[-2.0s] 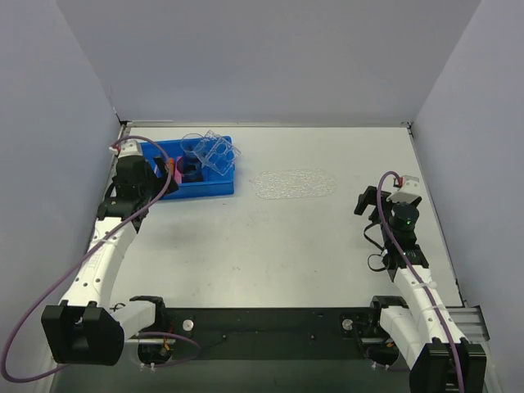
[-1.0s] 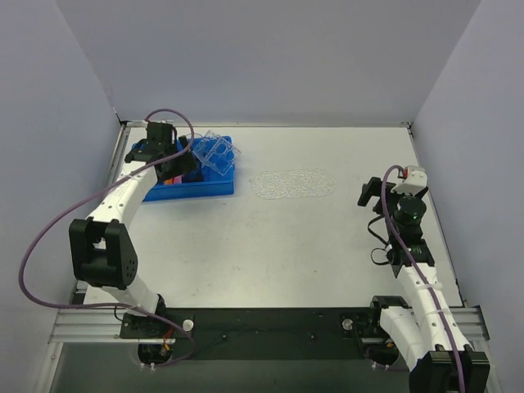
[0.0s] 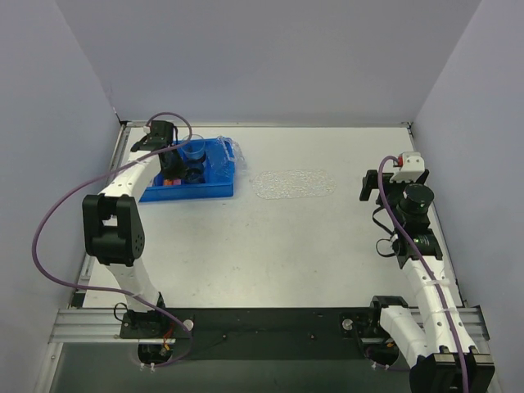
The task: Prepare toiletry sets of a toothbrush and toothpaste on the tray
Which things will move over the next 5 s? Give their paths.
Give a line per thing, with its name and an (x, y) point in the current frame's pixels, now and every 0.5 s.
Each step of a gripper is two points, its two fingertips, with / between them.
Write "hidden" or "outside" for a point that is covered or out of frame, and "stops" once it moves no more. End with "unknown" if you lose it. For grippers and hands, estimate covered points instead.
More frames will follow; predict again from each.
clear cup with brown band: (192, 170) (189, 169) (186, 167) (189, 165) (221, 168) (263, 174) (275, 173) (280, 174) (285, 181) (290, 192) (294, 199)
robot's left gripper: (181, 177)/(182, 177) (181, 177)/(181, 177) (173, 169)/(174, 169) (168, 168)/(169, 168) (215, 175)/(215, 175) (251, 179)/(252, 179) (264, 175)/(265, 175) (269, 175)/(270, 175) (262, 173)/(286, 171) (269, 176)/(289, 177) (280, 180)/(296, 181)
robot's right gripper: (365, 178)/(400, 178) (365, 179)/(400, 179) (364, 177)/(399, 177) (373, 160)/(407, 170) (340, 145)/(367, 153) (280, 170)/(304, 171) (281, 177)/(298, 177) (289, 177)/(292, 176) (298, 184)/(301, 184) (298, 191)/(301, 190) (303, 195)/(305, 194)

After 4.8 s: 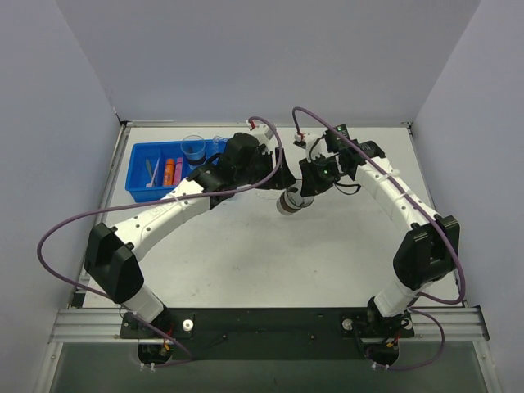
clear cup with brown band: (294, 198) (295, 201) (296, 203) (291, 202) (282, 198) (277, 192) (277, 188) (277, 186) (280, 186) (302, 182) (320, 183)
robot's left gripper: (278, 178)/(294, 180) (282, 187)/(294, 189) (288, 190)/(288, 190) (282, 191)/(282, 191) (269, 187)/(269, 187) (265, 182)/(265, 182) (265, 179)/(265, 179) (265, 177)/(265, 177) (262, 175)/(280, 174) (245, 180)/(267, 179) (202, 177)/(229, 176)
robot's right gripper: (302, 194)/(304, 193) (300, 198)/(302, 196) (301, 192)/(303, 191) (298, 186)/(310, 182) (294, 182)/(306, 181) (287, 181)/(298, 181) (281, 183)/(290, 183) (284, 183)/(289, 182) (291, 183)/(294, 182) (312, 178)/(315, 177) (329, 179)/(332, 178)

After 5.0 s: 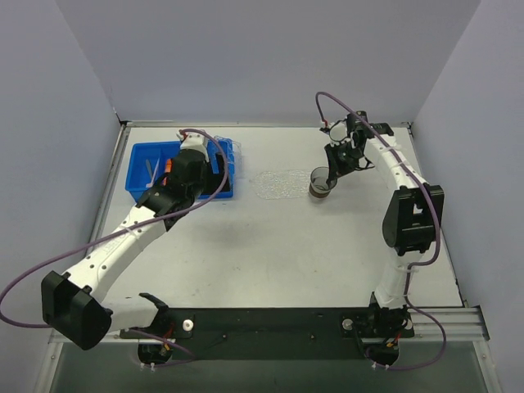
robot's left gripper: (200, 177)/(227, 176) (179, 176)/(206, 172) (181, 183)/(208, 180) (182, 186)/(209, 182) (183, 189)/(210, 184) (184, 189)/(210, 184) (184, 189)/(211, 184) (190, 185)/(213, 177) (206, 160)/(229, 156) (205, 142)/(227, 143) (206, 147)/(222, 148)
robot's right gripper: (330, 179)/(332, 178) (334, 174)/(336, 173) (335, 173)/(337, 172) (334, 171)/(336, 170) (334, 169)/(336, 168) (332, 168)/(338, 166) (331, 166)/(340, 162) (332, 151)/(342, 148) (337, 146)/(347, 144) (332, 153)/(340, 153) (330, 157)/(337, 157)

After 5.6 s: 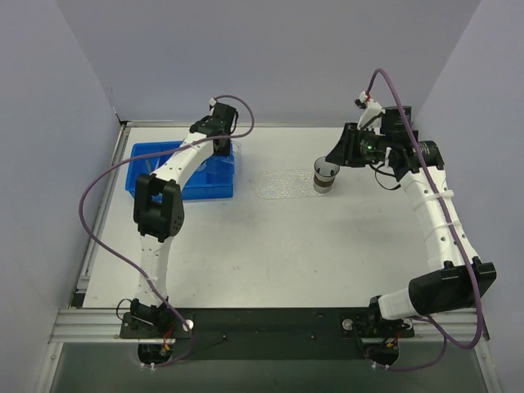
clear acrylic toothbrush holder: (224, 157) (224, 157) (224, 157) (222, 153) (232, 154) (252, 163) (266, 170) (268, 175) (265, 184) (269, 189) (275, 194)
robot's left gripper: (207, 153)/(219, 154) (211, 154)/(214, 154) (210, 155)/(214, 155) (206, 147)/(209, 148) (205, 142)/(208, 142) (237, 153)/(241, 154) (247, 168)/(251, 168) (250, 170)/(253, 170) (243, 182)/(246, 183) (256, 190)/(259, 192) (259, 189)/(262, 191)
robot's right gripper: (326, 159)/(331, 159) (320, 161)/(324, 161) (316, 163)/(320, 163) (315, 161)/(318, 161) (308, 159)/(315, 159) (288, 161)/(297, 162) (274, 167)/(284, 167) (280, 168)/(291, 167) (291, 165)/(303, 164) (279, 178)/(285, 178) (276, 181)/(279, 181)

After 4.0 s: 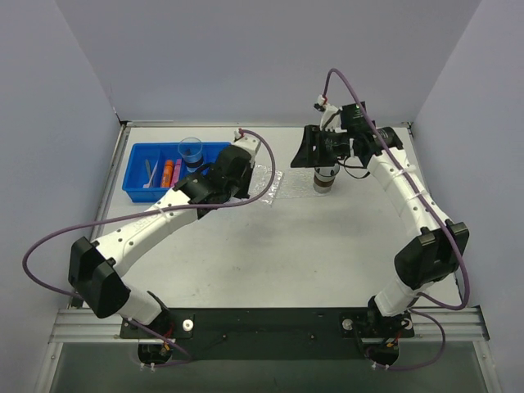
clear acrylic toothbrush holder: (264, 184) (270, 189) (275, 194) (277, 192) (277, 188) (272, 173) (269, 162) (271, 162) (273, 162) (276, 164) (279, 170)
robot's left gripper: (243, 182)/(246, 183) (256, 190)/(259, 192) (259, 189)/(261, 191) (257, 188)/(260, 191) (250, 175)/(266, 184) (237, 181)/(253, 175) (242, 187)/(255, 178) (247, 179)/(258, 172) (245, 179)/(257, 170) (265, 177)/(270, 175) (266, 181)/(270, 180)
robot's right gripper: (291, 166)/(302, 165) (279, 178)/(285, 179) (276, 181)/(279, 181) (275, 182)/(276, 183) (278, 178)/(279, 179) (277, 159)/(278, 159) (277, 152)/(278, 153) (280, 148)/(281, 148) (280, 150)/(281, 151) (282, 150)/(283, 151) (284, 157)/(287, 158)

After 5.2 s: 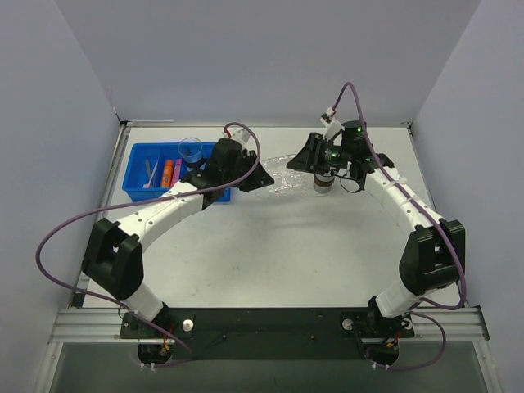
clear acrylic toothbrush holder: (280, 174) (283, 181) (281, 185) (275, 181) (271, 173) (270, 172) (276, 173) (285, 176) (291, 178) (297, 178) (297, 179)
robot's left gripper: (270, 182)/(273, 181) (275, 185)/(277, 184) (275, 189)/(275, 188) (272, 175)/(273, 175) (271, 173)/(272, 173) (273, 171)/(273, 170) (270, 175)/(279, 171) (231, 175)/(247, 172) (202, 184)/(223, 183) stops
robot's right gripper: (287, 166)/(294, 167) (293, 177)/(302, 178) (295, 177)/(305, 178) (282, 177)/(290, 180) (276, 179)/(283, 182) (276, 178)/(279, 180) (280, 177)/(284, 178) (287, 178)/(291, 178) (289, 178)/(293, 178) (293, 177)/(298, 177) (295, 177)/(299, 177)

